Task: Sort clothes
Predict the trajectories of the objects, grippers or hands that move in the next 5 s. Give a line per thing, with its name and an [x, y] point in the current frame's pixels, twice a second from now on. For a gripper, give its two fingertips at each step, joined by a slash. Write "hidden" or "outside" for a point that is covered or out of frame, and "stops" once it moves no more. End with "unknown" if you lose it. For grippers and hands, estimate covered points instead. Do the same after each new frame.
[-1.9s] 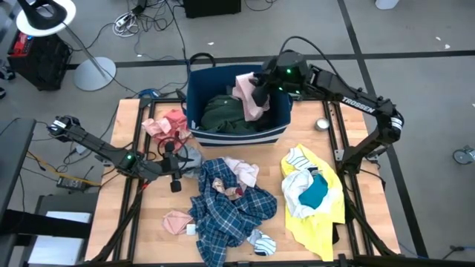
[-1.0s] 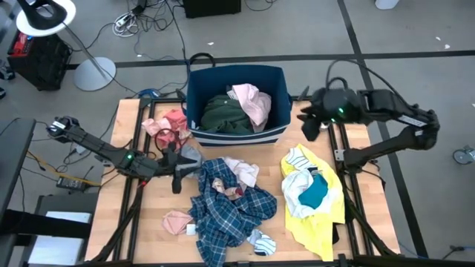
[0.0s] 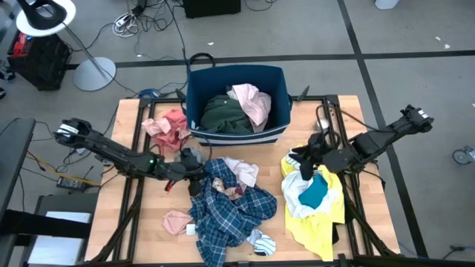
blue plaid shirt: [226, 211] [228, 209] [230, 195] [225, 176] [220, 155] [216, 132] [219, 135] [219, 146] stops
beige sock with red toe: [228, 189] [233, 190] [237, 189] [245, 194] [256, 204] [267, 216] stops
pale pink underwear: [240, 172] [245, 171] [253, 165] [250, 162] [246, 162] stops
robot's left gripper: [210, 167]/[211, 173] [219, 167]/[219, 167] [225, 149]/[225, 149] [221, 124]/[221, 124] [213, 103]/[213, 103] [185, 40]/[185, 40] [212, 49]/[212, 49] [235, 91]/[235, 91] [235, 98]/[236, 103] [225, 95]/[228, 103] [204, 124]/[208, 133]
robot's right gripper: [289, 156]/[292, 151] [275, 173]/[277, 167] [271, 178]/[273, 173] stops

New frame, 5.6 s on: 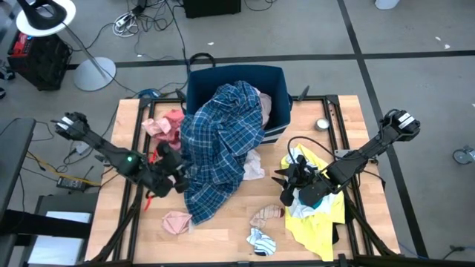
blue plaid shirt: [220, 147] [220, 147] [221, 145] [222, 143] [223, 141] [229, 125] [226, 133] stops
robot's left gripper: [191, 156]/[194, 163] [197, 166]/[200, 172] [206, 163]/[209, 169] [222, 167]/[223, 167] [233, 122]/[233, 122] [229, 51]/[229, 51] [234, 93]/[234, 93] [244, 109]/[245, 112] [242, 103]/[245, 109] [225, 111]/[227, 118] [198, 133]/[201, 139]

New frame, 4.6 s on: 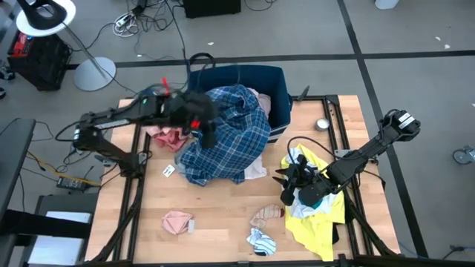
blue plaid shirt: [227, 136] [227, 136] [228, 136] [228, 135] [227, 122] [226, 106] [226, 94] [229, 103] [232, 112] stops
robot's left gripper: [220, 116]/[222, 123] [196, 137]/[198, 144] [202, 148]/[205, 153] [214, 158]/[216, 164] [236, 157]/[237, 157] [244, 109]/[244, 109] [239, 53]/[239, 53] [246, 93]/[246, 93] [251, 115]/[252, 115] [247, 113]/[249, 116] [249, 106]/[250, 109]

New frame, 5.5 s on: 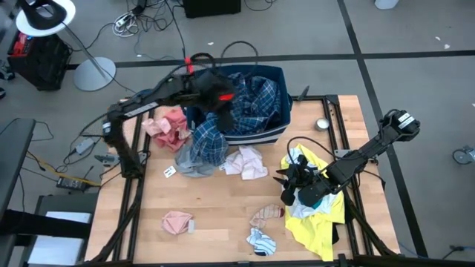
robot's left gripper: [231, 104]/[232, 108] [202, 129]/[204, 133] [196, 147]/[198, 150] [206, 153]/[207, 154] [217, 148]/[217, 148] [216, 113]/[216, 114] [204, 125]/[204, 125] [199, 154]/[199, 154] [200, 158]/[203, 162] [202, 155]/[205, 160] [201, 148]/[205, 151]

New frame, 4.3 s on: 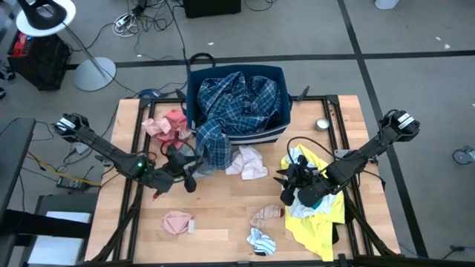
robot's left gripper: [201, 157]/[204, 162] [201, 151]/[206, 155] [204, 149]/[204, 149] [217, 153]/[217, 153] [225, 144]/[225, 144] [225, 104]/[225, 104] [215, 85]/[215, 85] [194, 80]/[194, 80] [183, 121]/[183, 121] [182, 140]/[182, 140] [196, 147]/[196, 147]

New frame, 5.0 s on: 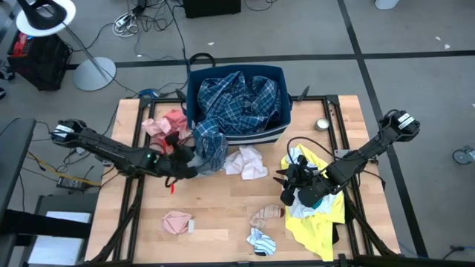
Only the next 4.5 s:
blue plaid shirt: [234, 112] [235, 110] [237, 109] [240, 105] stops
robot's left gripper: [196, 147]/[196, 147] [212, 142]/[212, 142] [221, 133]/[221, 133] [226, 93]/[226, 93] [234, 109]/[234, 109] [230, 120]/[230, 120] [228, 109]/[228, 109] [215, 121]/[215, 121] [196, 145]/[196, 145] [187, 154]/[187, 154]

